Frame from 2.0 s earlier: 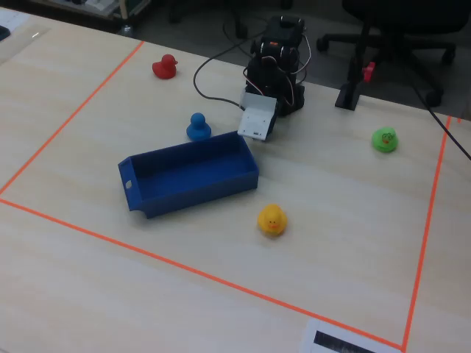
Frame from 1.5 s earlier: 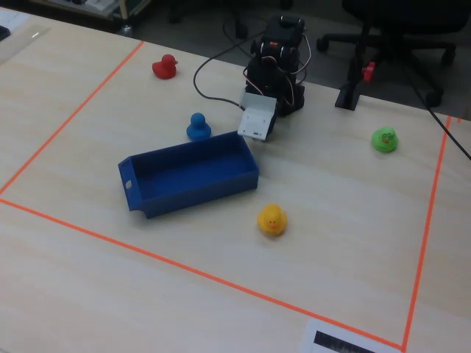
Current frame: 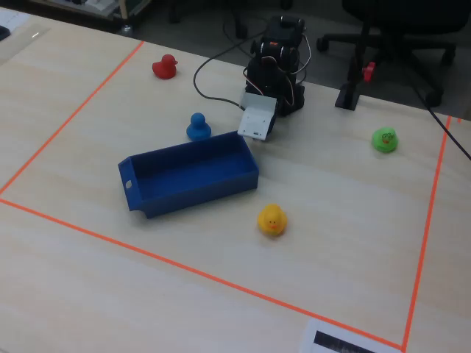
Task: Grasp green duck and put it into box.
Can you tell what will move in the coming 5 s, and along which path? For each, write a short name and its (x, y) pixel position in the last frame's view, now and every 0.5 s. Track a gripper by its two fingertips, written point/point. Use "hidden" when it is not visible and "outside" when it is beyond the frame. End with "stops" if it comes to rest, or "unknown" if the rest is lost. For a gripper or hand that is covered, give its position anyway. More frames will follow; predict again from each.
green duck: (384, 140) (384, 140) (384, 140) (384, 140) (384, 140) (384, 140) (385, 141) (385, 144) (382, 148) (356, 138) (272, 127)
gripper: (255, 140)/(257, 141) (265, 111)/(274, 112) (311, 98)/(327, 92) (325, 102)/(341, 91) (350, 111)/(361, 98) (370, 139)/(381, 124) (378, 153)/(391, 138) (380, 155)/(393, 140) (382, 157)/(386, 152) (371, 143)/(375, 140) (264, 142)/(272, 142)

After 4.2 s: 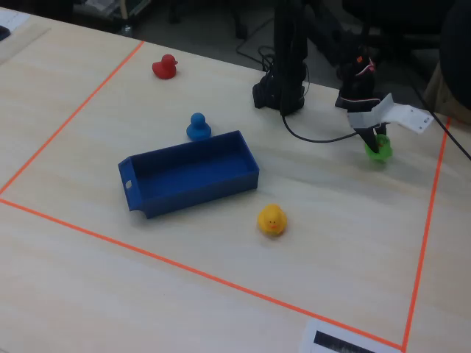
green duck: (378, 148) (341, 132) (226, 124) (177, 115) (197, 141) (196, 154) (196, 165) (198, 171) stops
gripper: (378, 155)/(382, 151) (342, 140)/(348, 138) (220, 131)/(228, 133) (173, 119)/(178, 122) (192, 144)/(196, 147) (190, 167)/(195, 170) (192, 164)/(206, 172) (188, 159)/(206, 168) (203, 104)/(203, 104) (250, 119)/(250, 119) (253, 143)/(253, 143)

